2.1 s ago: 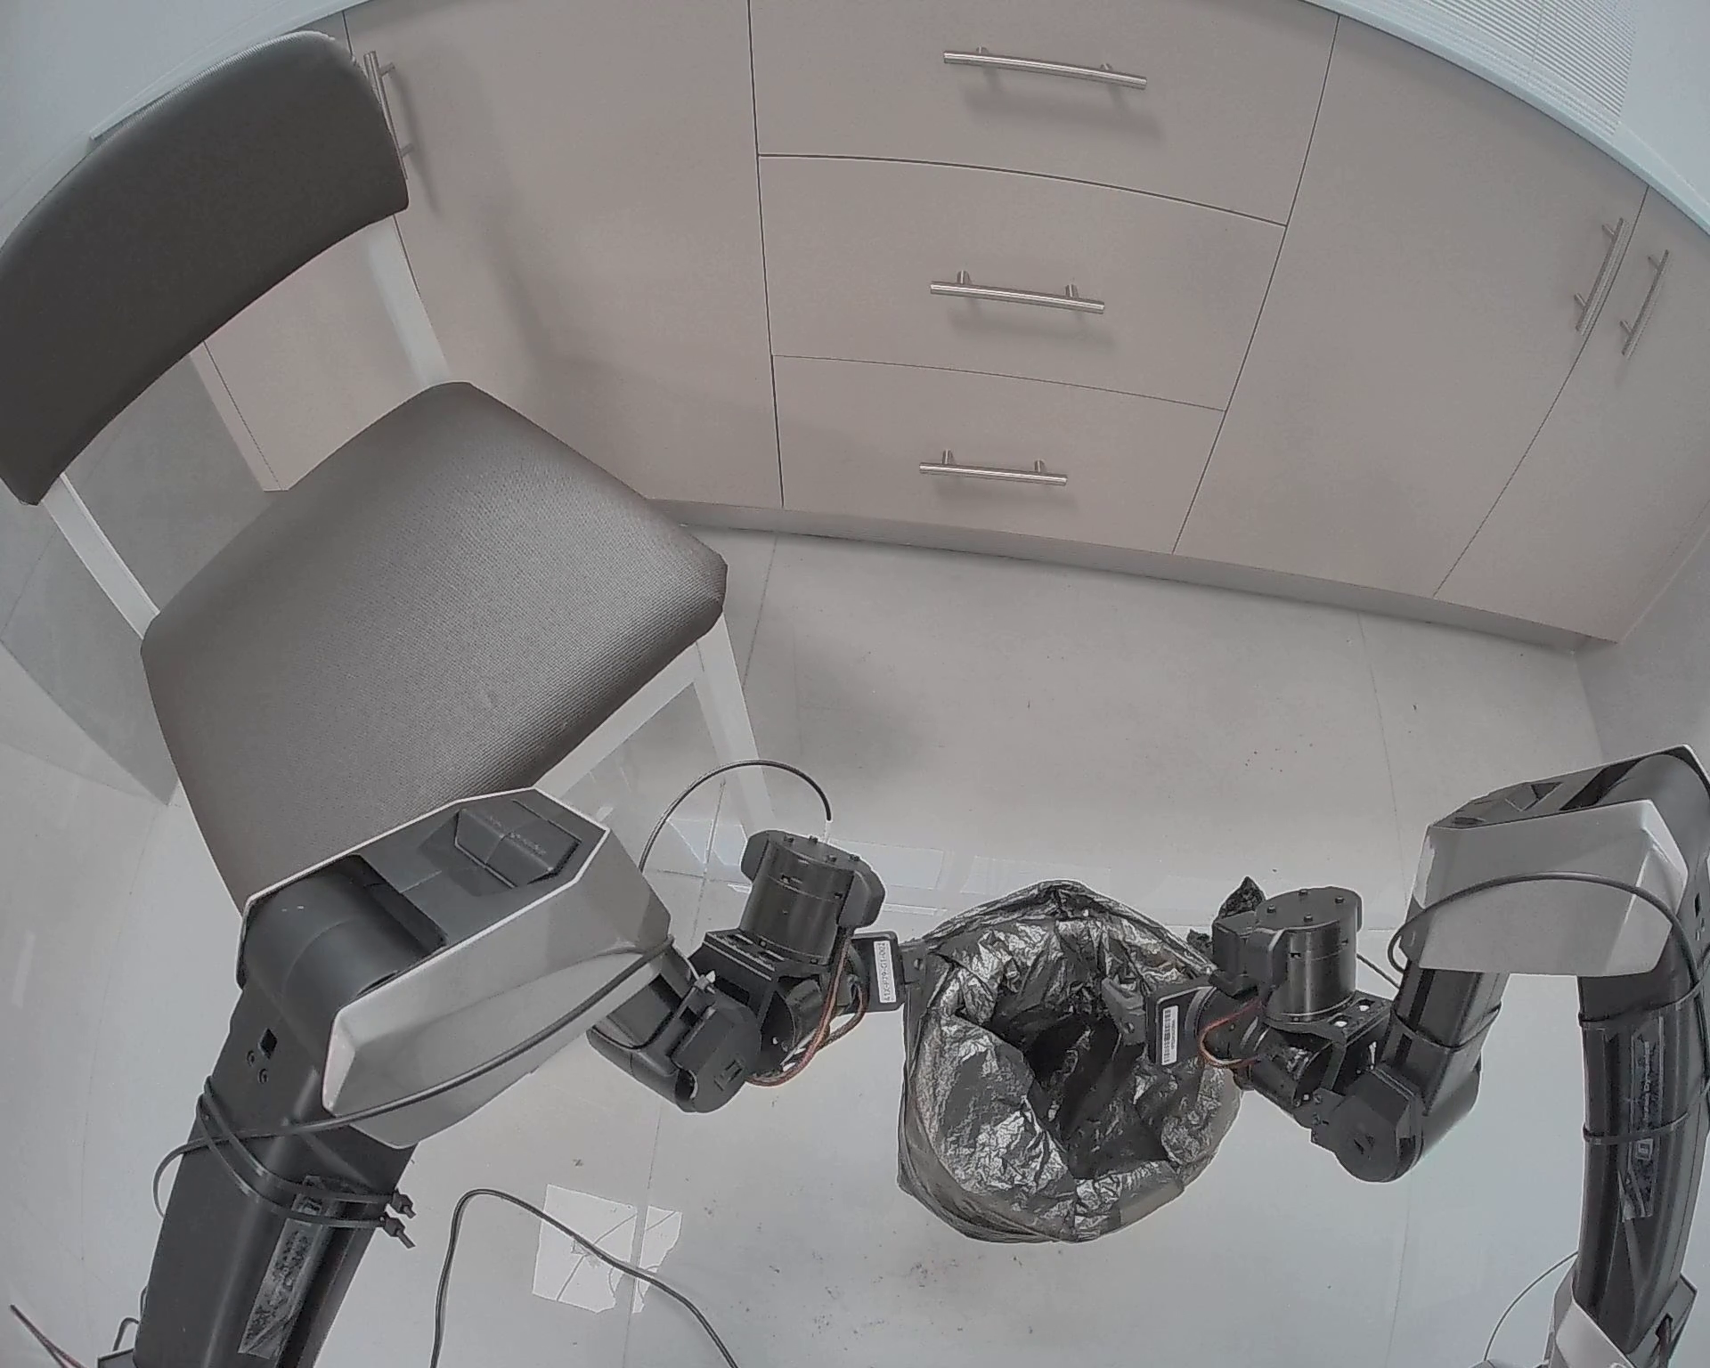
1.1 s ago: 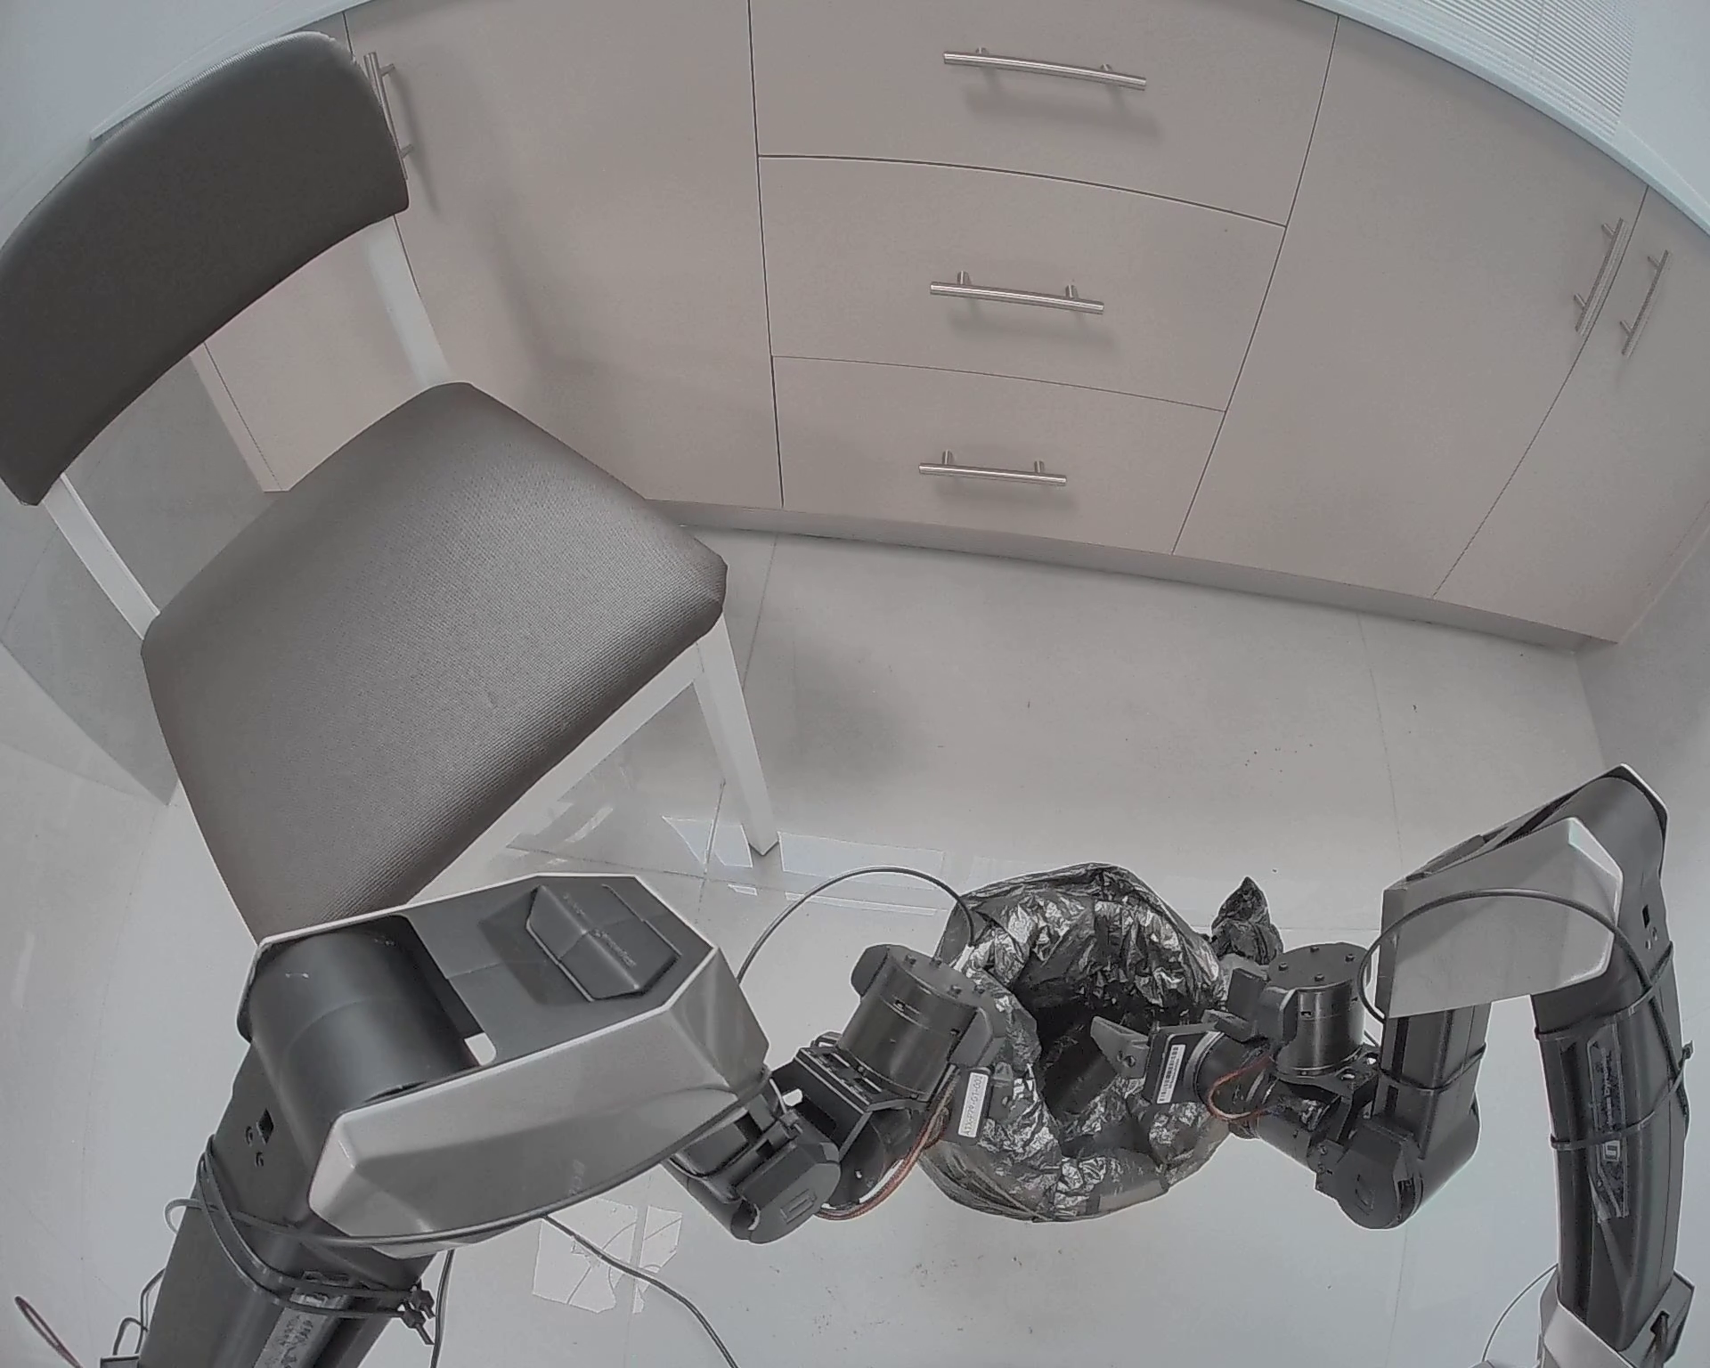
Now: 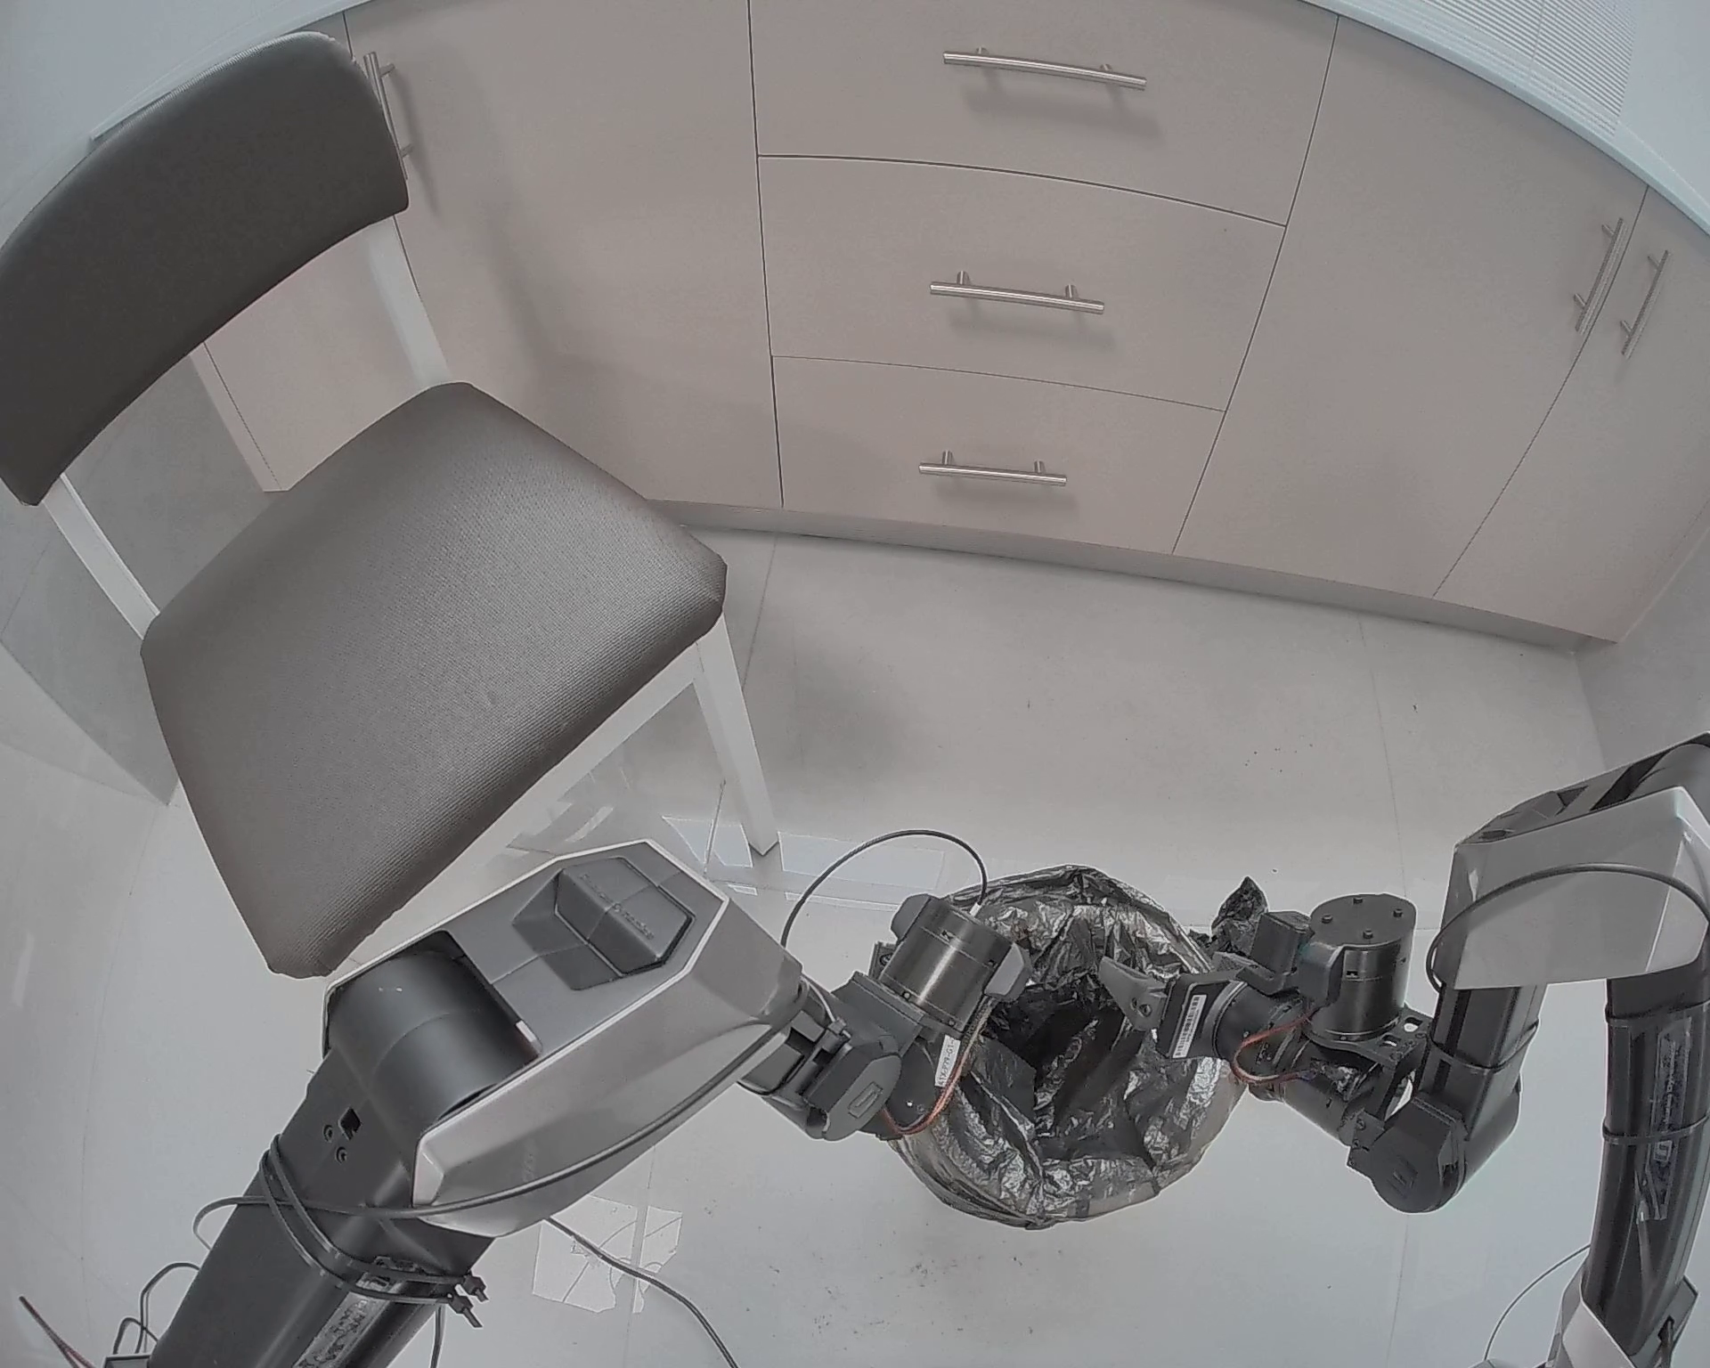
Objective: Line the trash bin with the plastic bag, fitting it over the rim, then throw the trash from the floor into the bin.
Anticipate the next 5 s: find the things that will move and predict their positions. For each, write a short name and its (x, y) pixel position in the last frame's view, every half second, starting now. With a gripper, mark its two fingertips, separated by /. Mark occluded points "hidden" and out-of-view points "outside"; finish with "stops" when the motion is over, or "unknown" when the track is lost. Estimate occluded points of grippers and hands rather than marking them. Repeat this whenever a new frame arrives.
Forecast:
robot's left gripper: (812, 1017)/(937, 1043) (831, 1014)/(961, 1036) (853, 1027)/(991, 1037) (855, 1054)/(992, 1061) stops
robot's right gripper: (1109, 962)/(1216, 956) (1121, 967)/(1226, 962) (1148, 950)/(1249, 951) (1160, 921)/(1257, 936) (1175, 919)/(1269, 937) (1199, 913)/(1290, 935) (1211, 908)/(1300, 932) (1193, 952)/(1283, 946) (1217, 984)/(1307, 965) (1223, 965)/(1313, 952) (1231, 960)/(1320, 948)

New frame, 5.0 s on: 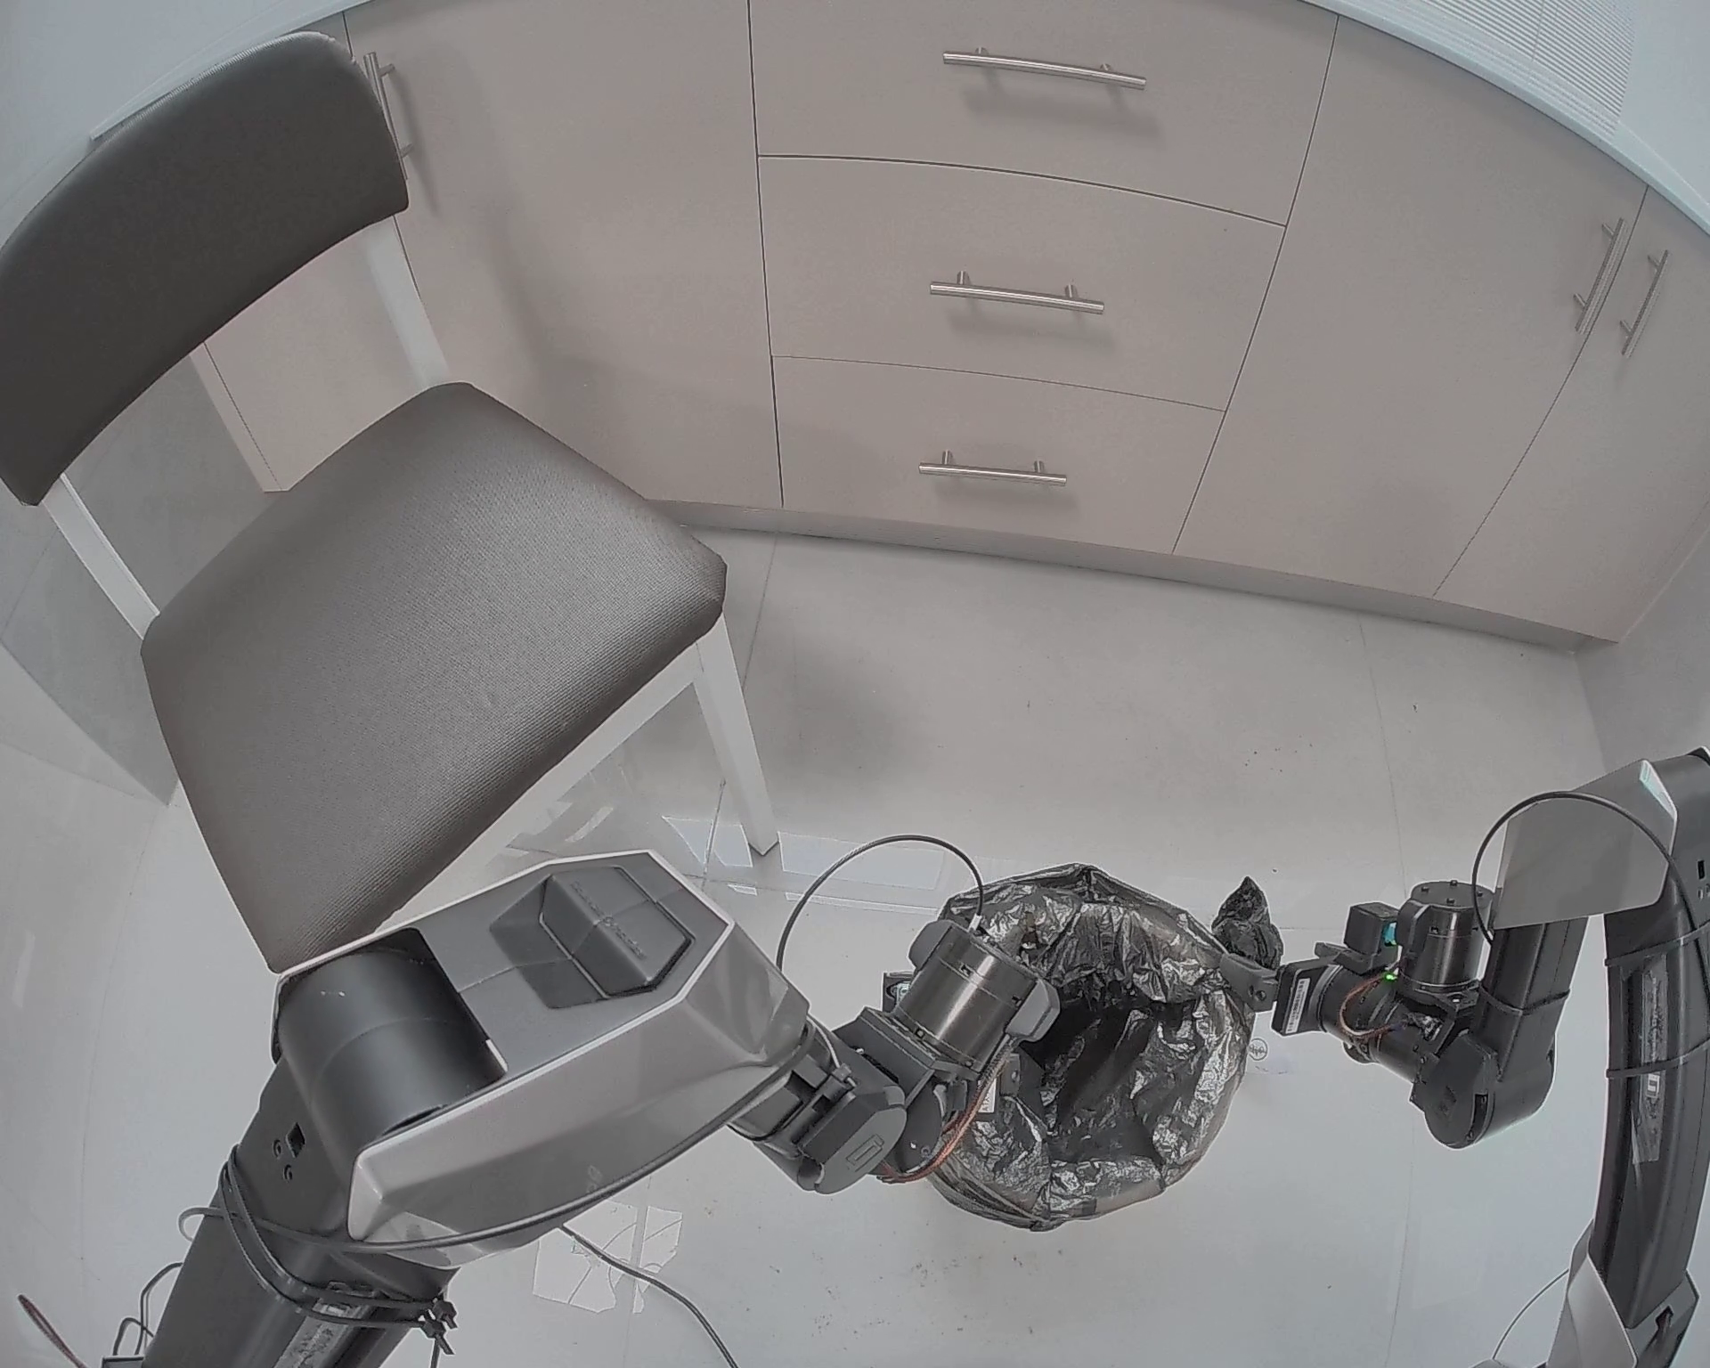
robot's left gripper: (855, 1061)/(990, 1066) (855, 1064)/(989, 1069) (854, 1067)/(988, 1073) (823, 1033)/(962, 1034) (655, 850)/(817, 828) (264, 641)/(426, 610) outside/(68, 777) outside/(8, 1053) outside/(74, 1121) (60, 1134)/(170, 1186) (53, 1141)/(158, 1177)

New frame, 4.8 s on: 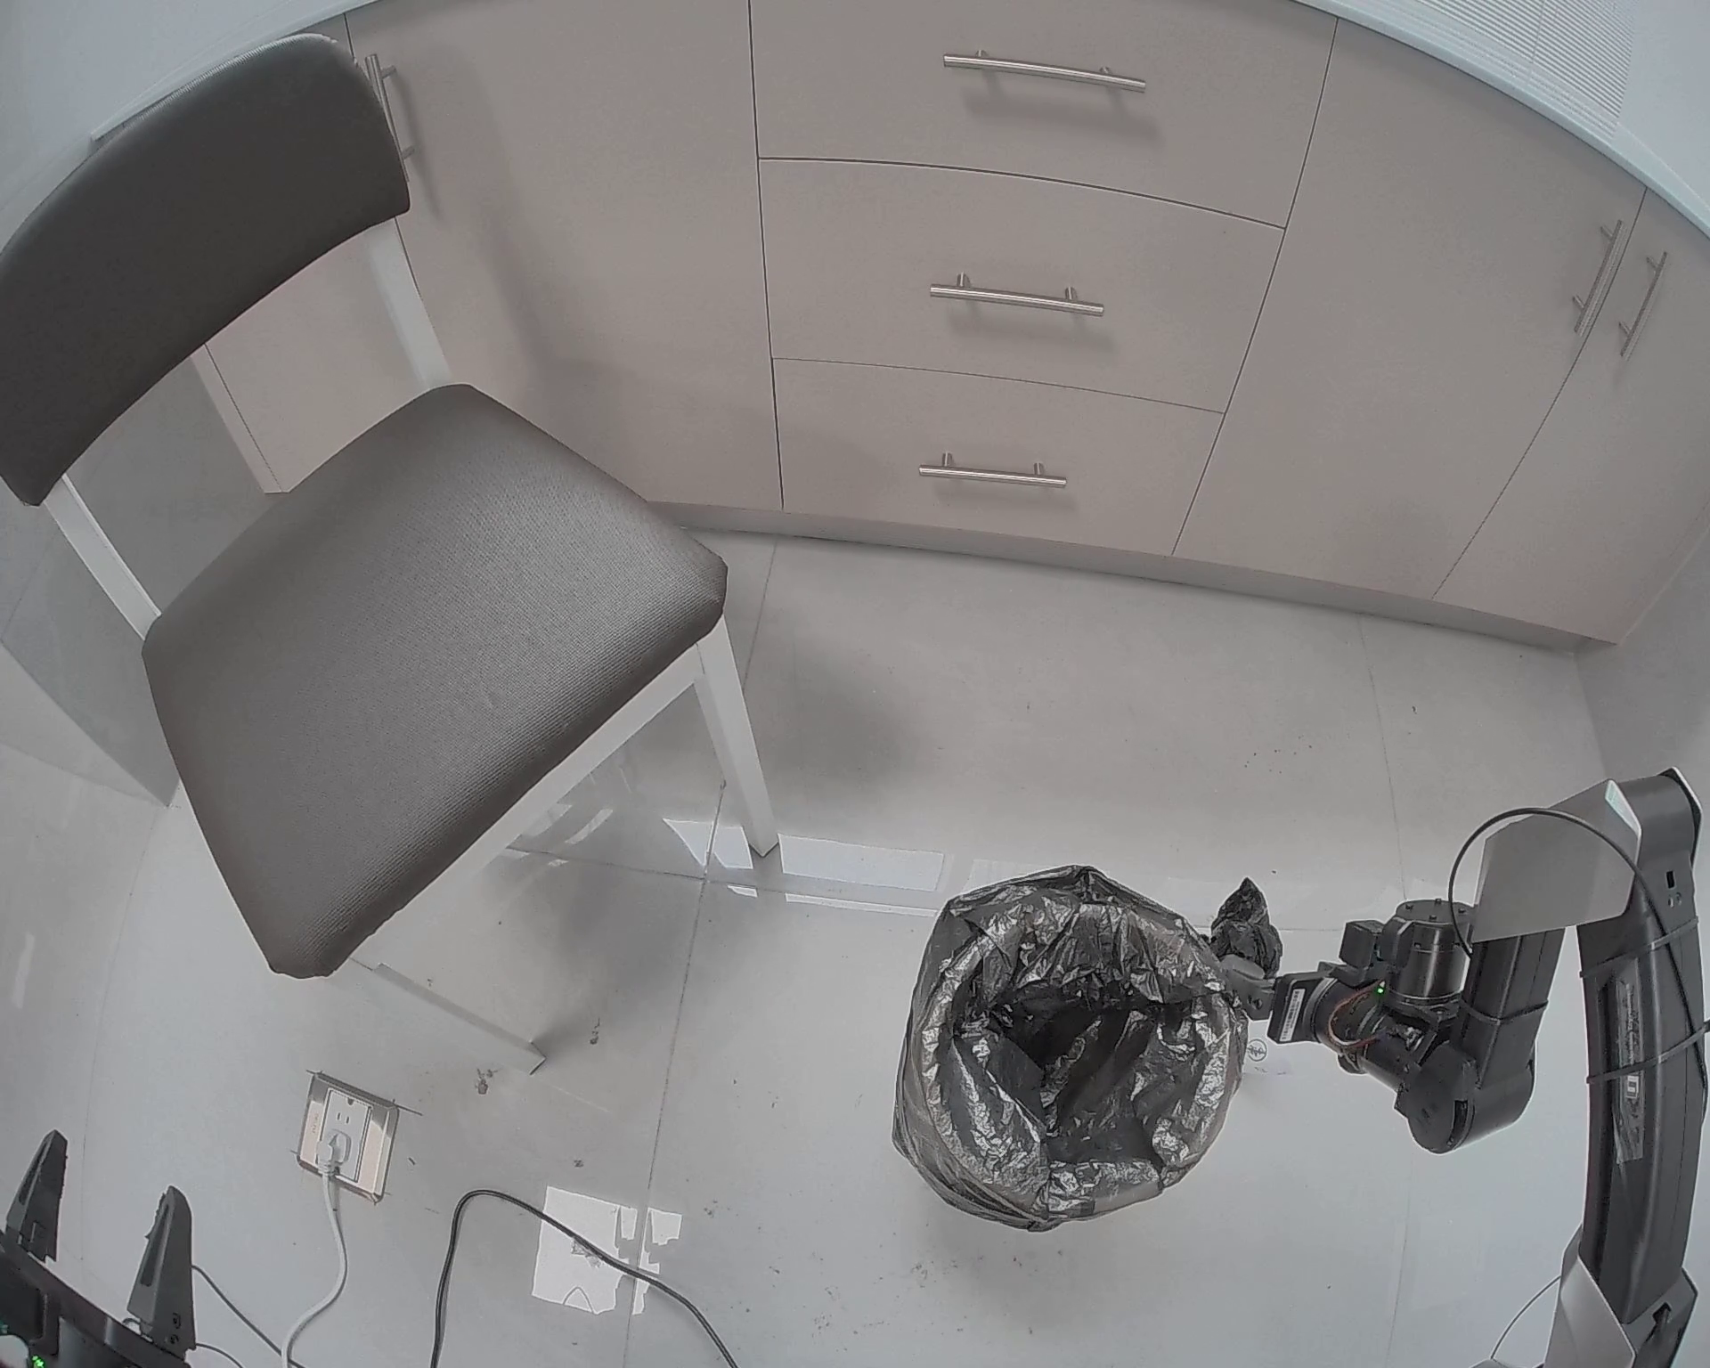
robot's right gripper: (1234, 973)/(1322, 968) (1200, 925)/(1299, 905) (1109, 967)/(1210, 948) (1031, 970)/(1134, 948) (1028, 961)/(1129, 943) (1041, 963)/(1145, 944) (1029, 967)/(1134, 944) (1028, 958)/(1130, 939) (1024, 981)/(1127, 959) (1023, 1070)/(1130, 1032) (1014, 1108)/(1122, 1062)

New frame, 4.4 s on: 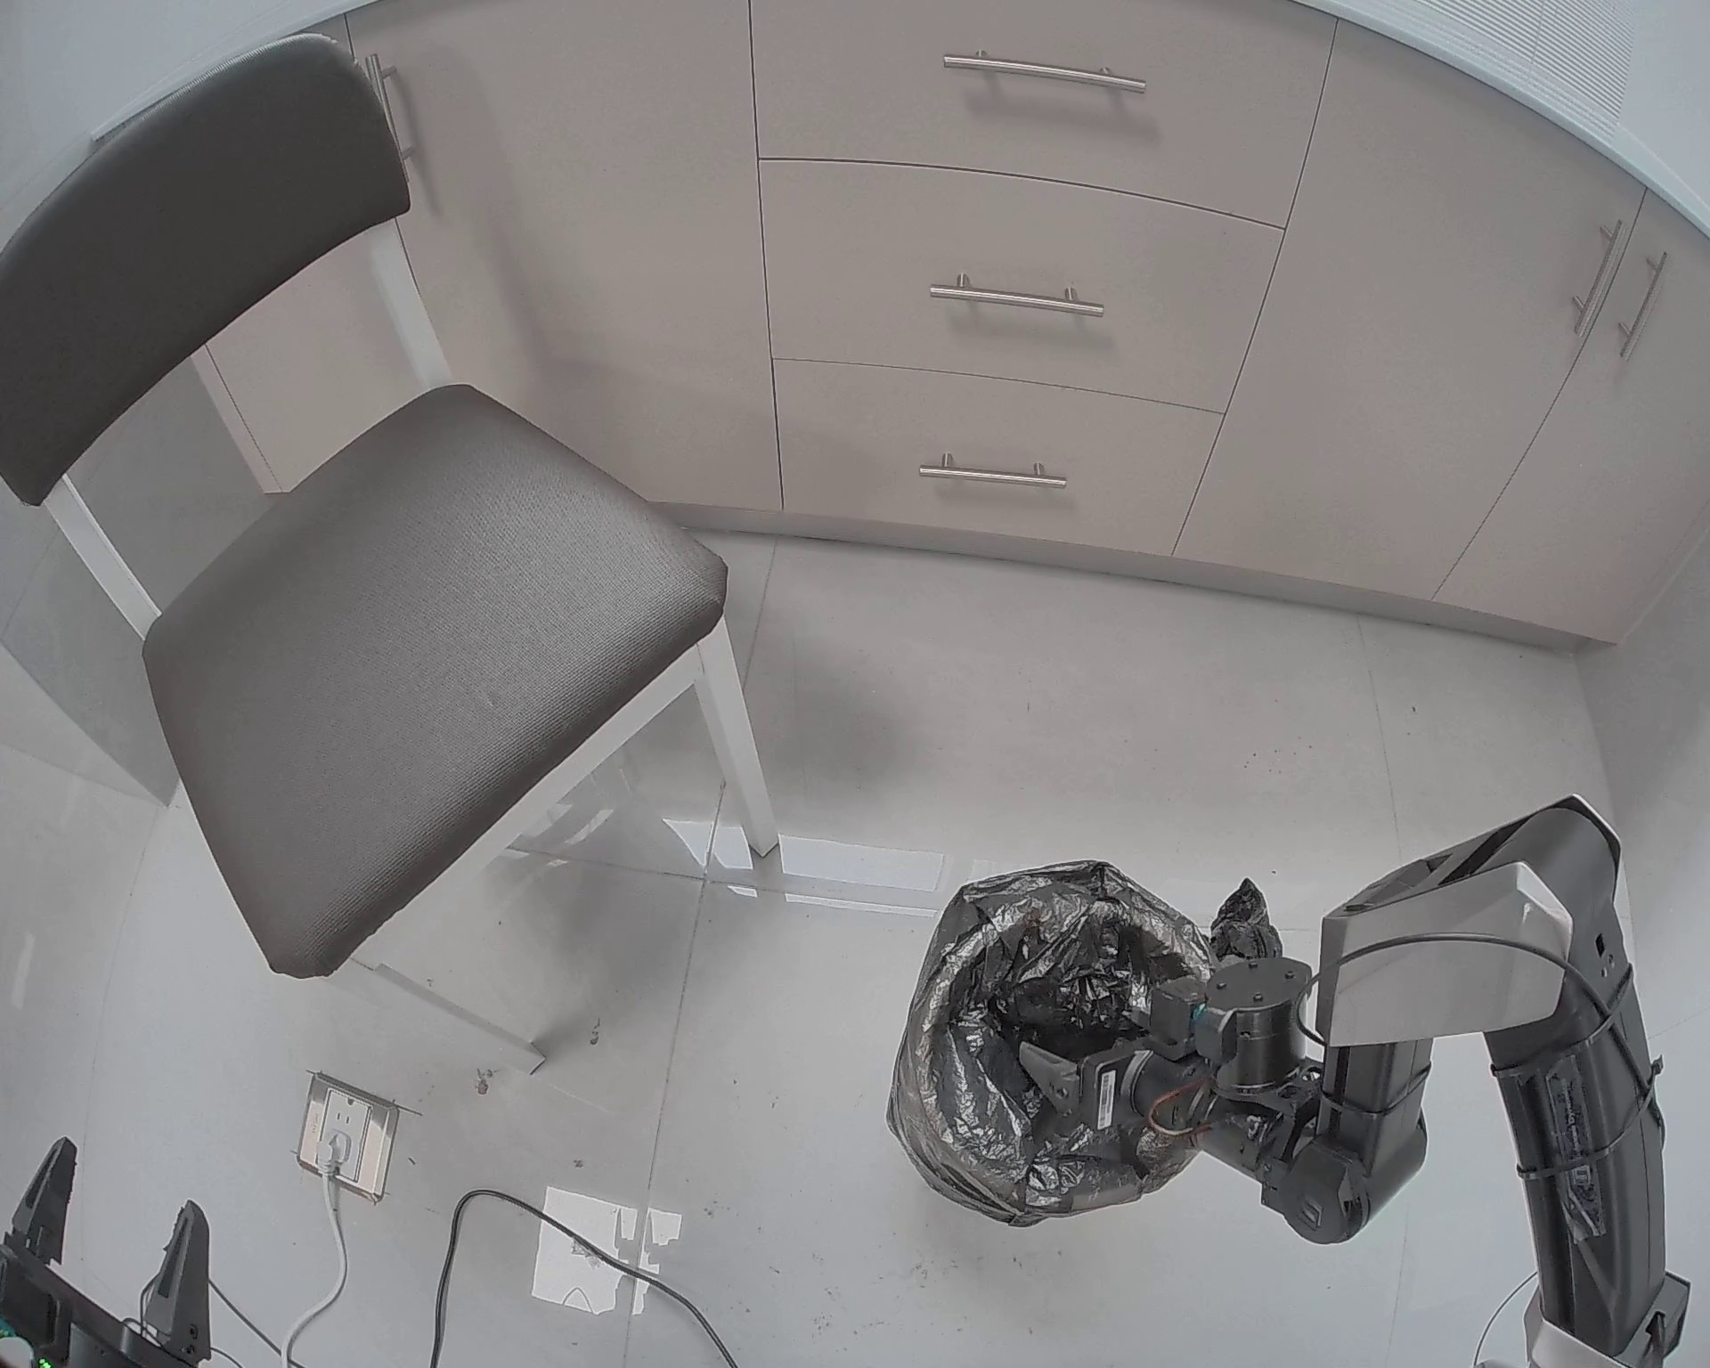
robot's right gripper: (1029, 1047)/(1135, 1012) (1013, 1102)/(1121, 1058) (1010, 1115)/(1117, 1068) (1006, 1115)/(1112, 1069) (1067, 1099)/(1178, 1051) (1145, 1058)/(1265, 1005) (1247, 881)/(1359, 866) (1244, 806)/(1347, 803) (1234, 778)/(1332, 774) (1220, 757)/(1315, 752) (1213, 759)/(1305, 753)

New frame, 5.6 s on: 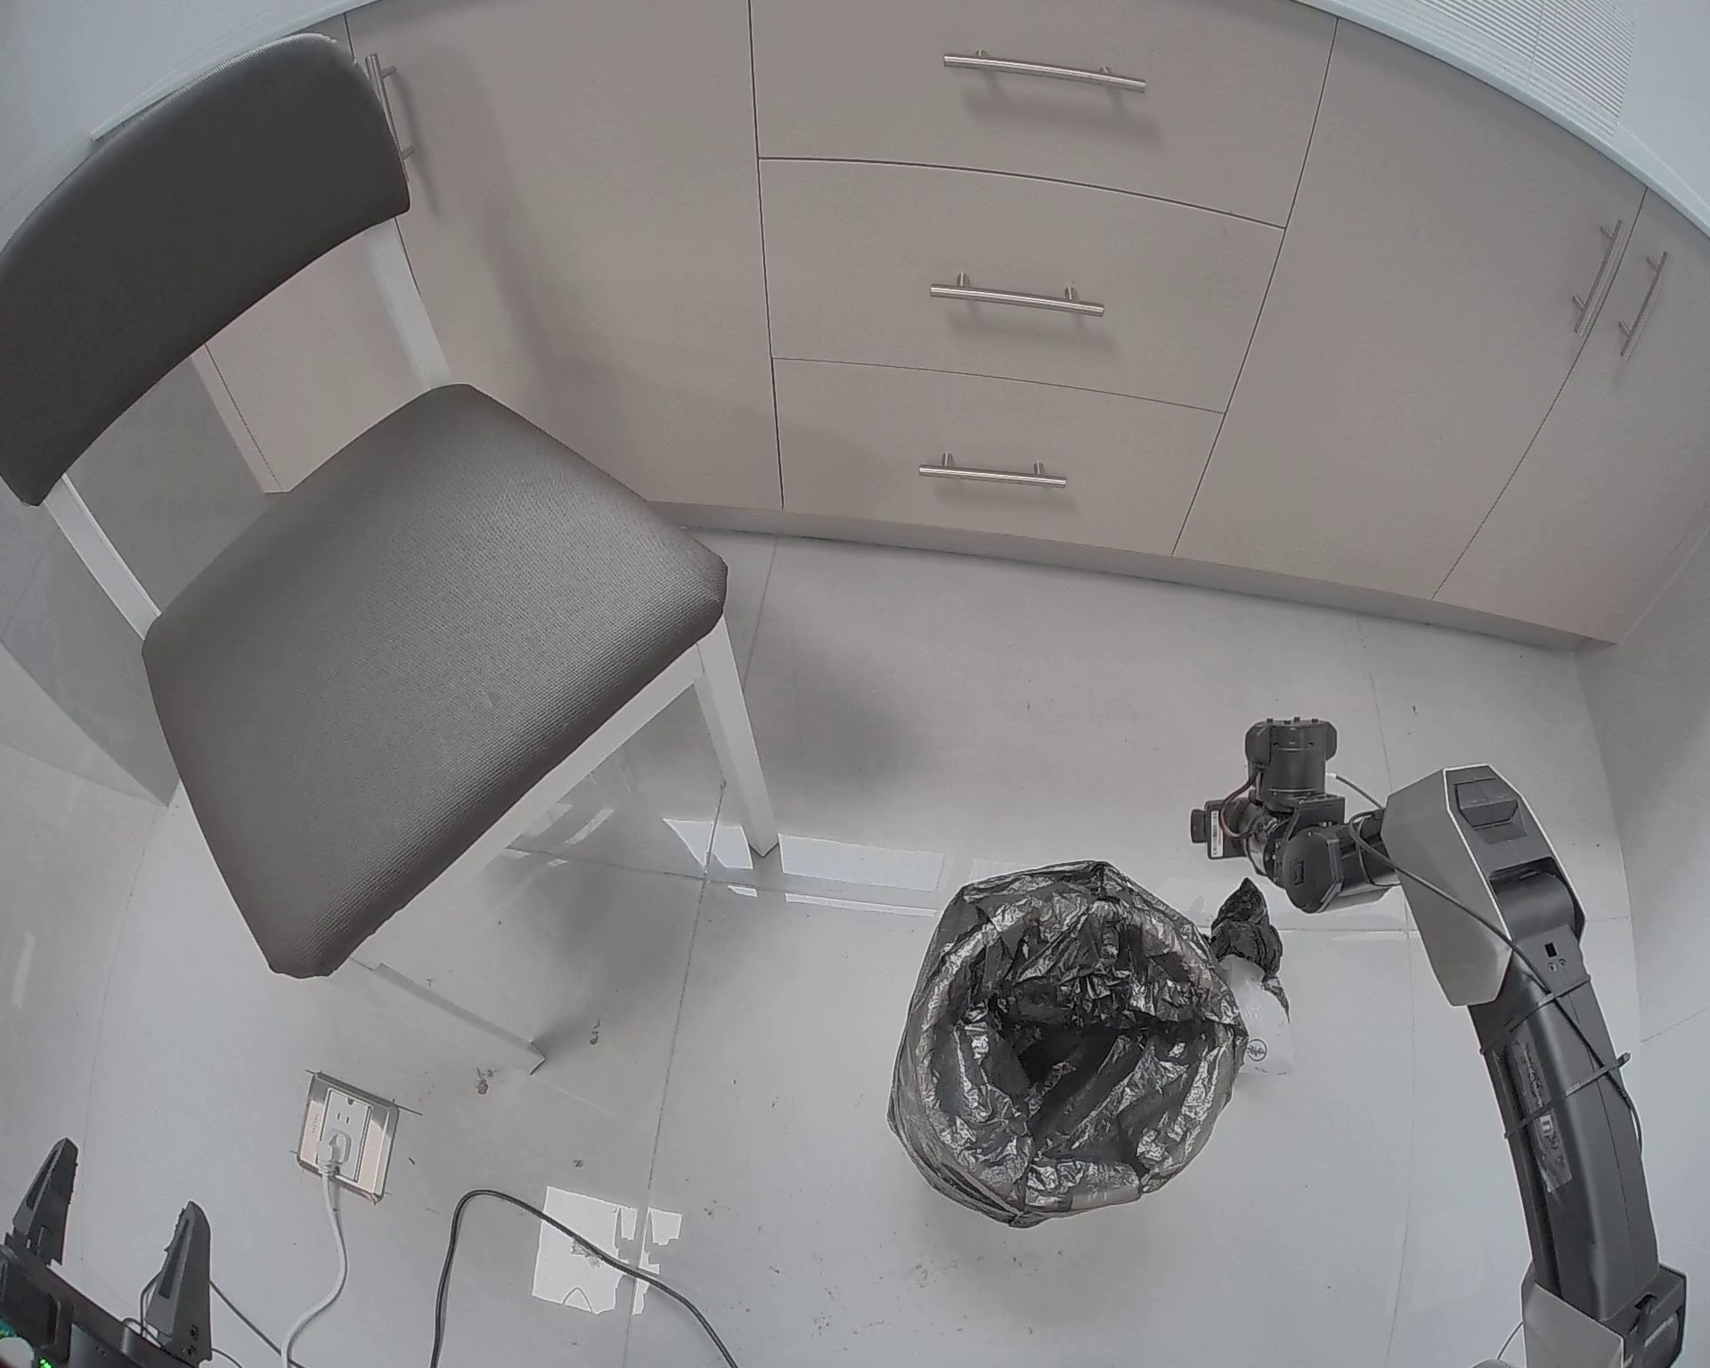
crumpled black and white plastic trash: (1248, 970) (1248, 970) (1250, 975) (1257, 986) (1264, 971) (1271, 948) (1278, 903) (1280, 766) (1269, 657) (1222, 741) (1178, 870)
robot's right gripper: (1203, 812)/(1292, 803) (1201, 871)/(1288, 859) (1212, 939)/(1296, 924) (1208, 958)/(1292, 942) (1226, 961)/(1269, 952) (1253, 955)/(1258, 955) (1272, 835)/(1277, 834) (1294, 614)/(1300, 614) (1226, 546)/(1233, 545) (1171, 633)/(1179, 631) (1109, 761)/(1117, 759)

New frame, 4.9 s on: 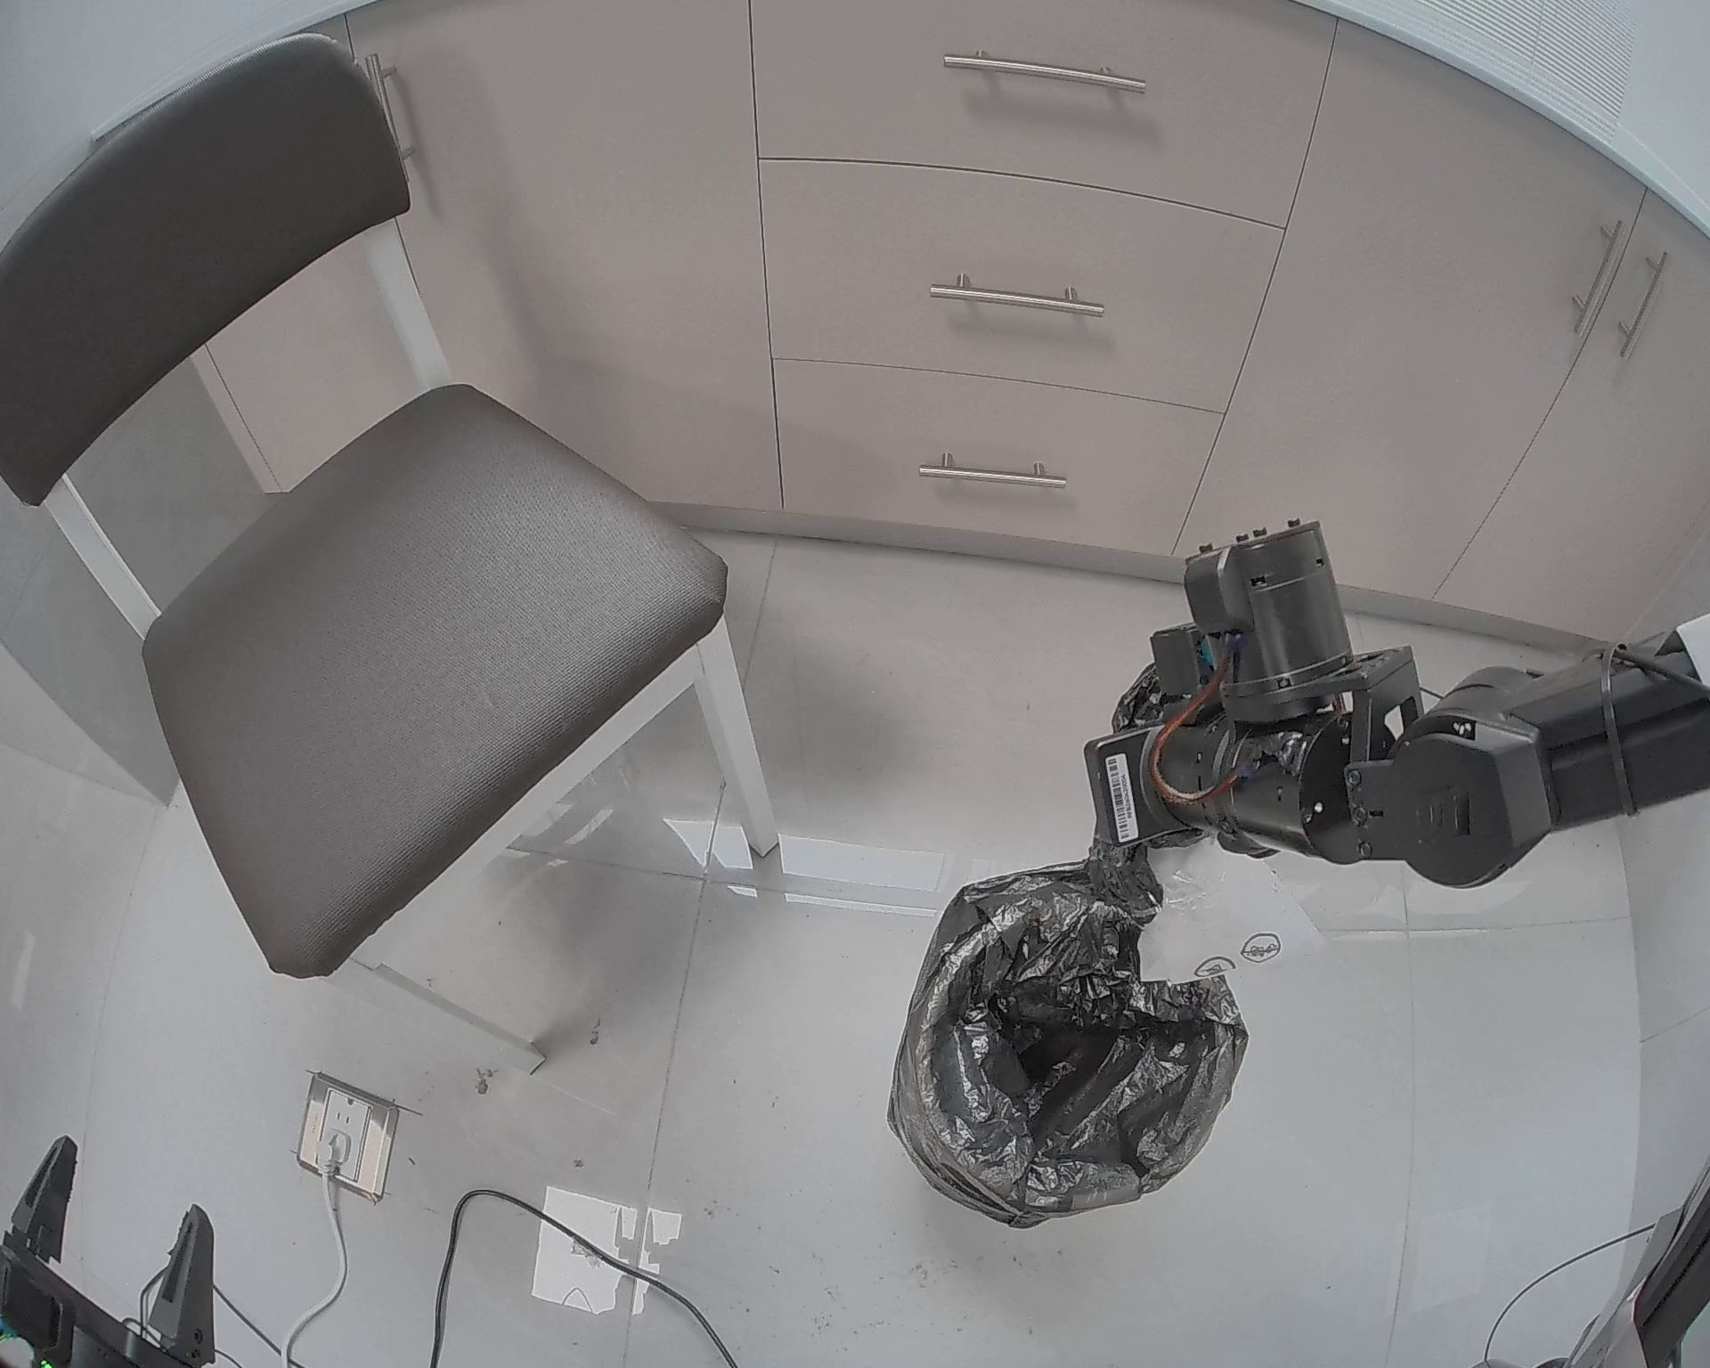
crumpled black and white plastic trash: (1184, 860) (1155, 906) (1129, 949) (1110, 976) (1093, 995) (1082, 1013) (1067, 1038) (1047, 1066) (1038, 1078) stops
robot's right gripper: (1119, 750)/(1127, 748) (1073, 814)/(1080, 812) (1060, 855)/(1068, 851) (1052, 887)/(1059, 884) (1029, 902)/(1035, 899) (1029, 920)/(1035, 916) (1015, 933)/(1046, 916) (964, 944)/(1085, 882) (1001, 938)/(1049, 912) (1014, 952)/(1019, 950) (995, 953)/(1000, 951)

